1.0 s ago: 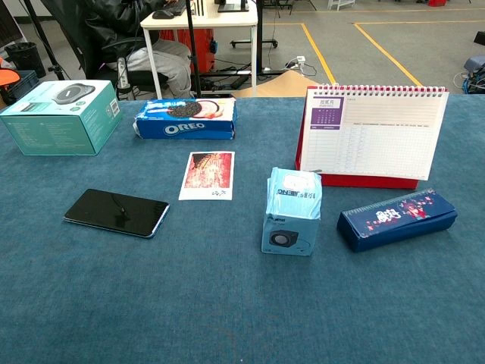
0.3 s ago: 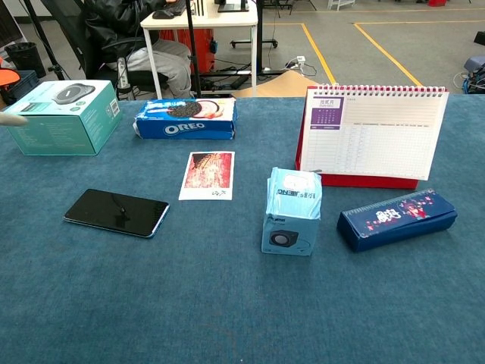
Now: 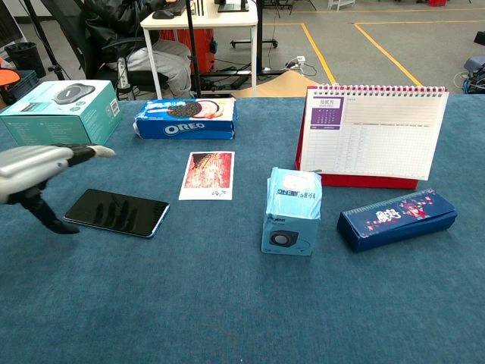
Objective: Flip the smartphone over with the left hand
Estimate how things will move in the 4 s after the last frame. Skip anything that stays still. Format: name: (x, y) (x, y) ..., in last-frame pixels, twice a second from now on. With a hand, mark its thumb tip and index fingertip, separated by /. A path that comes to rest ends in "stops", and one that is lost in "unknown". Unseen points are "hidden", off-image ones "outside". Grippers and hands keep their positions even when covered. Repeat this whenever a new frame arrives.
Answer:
light blue smartphone: (117, 213) (117, 213) (117, 213) (115, 213) (109, 213) (108, 208) (114, 201) stops
left robot hand: (78, 231)/(114, 154) (105, 234)/(142, 163) (108, 237)/(148, 168) (105, 234)/(143, 181) (93, 224)/(128, 201) (97, 199)/(129, 194) (104, 168)/(131, 136) (89, 158)/(116, 81) outside

